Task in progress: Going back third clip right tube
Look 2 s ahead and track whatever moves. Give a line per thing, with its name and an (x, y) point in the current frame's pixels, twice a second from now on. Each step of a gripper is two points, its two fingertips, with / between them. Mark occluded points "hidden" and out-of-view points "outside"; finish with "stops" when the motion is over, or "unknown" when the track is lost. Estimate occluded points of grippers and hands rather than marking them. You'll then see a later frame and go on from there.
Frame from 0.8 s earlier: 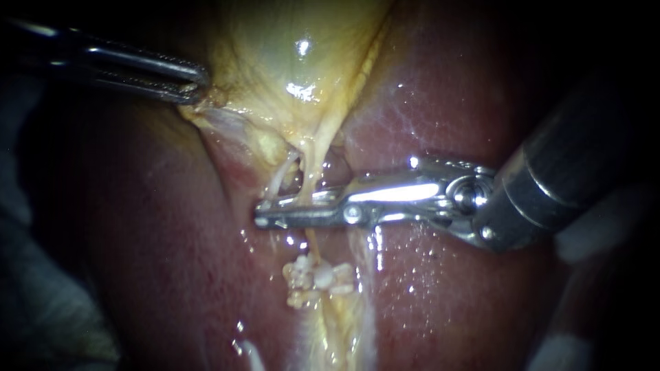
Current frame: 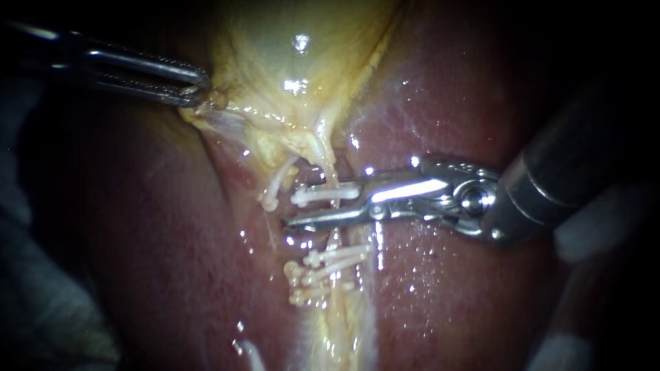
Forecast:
white surgical clip: (278, 183) (278, 183) (278, 183) (278, 183) (286, 194)
left gripper: (208, 79)/(199, 102) (208, 80)/(199, 103) (208, 80)/(199, 103) (208, 80)/(199, 103) (241, 96)/(232, 118)
right gripper: (295, 191)/(282, 224) (321, 187)/(310, 228) (349, 177)/(340, 228) (388, 170)/(383, 235) (411, 173)/(410, 244)

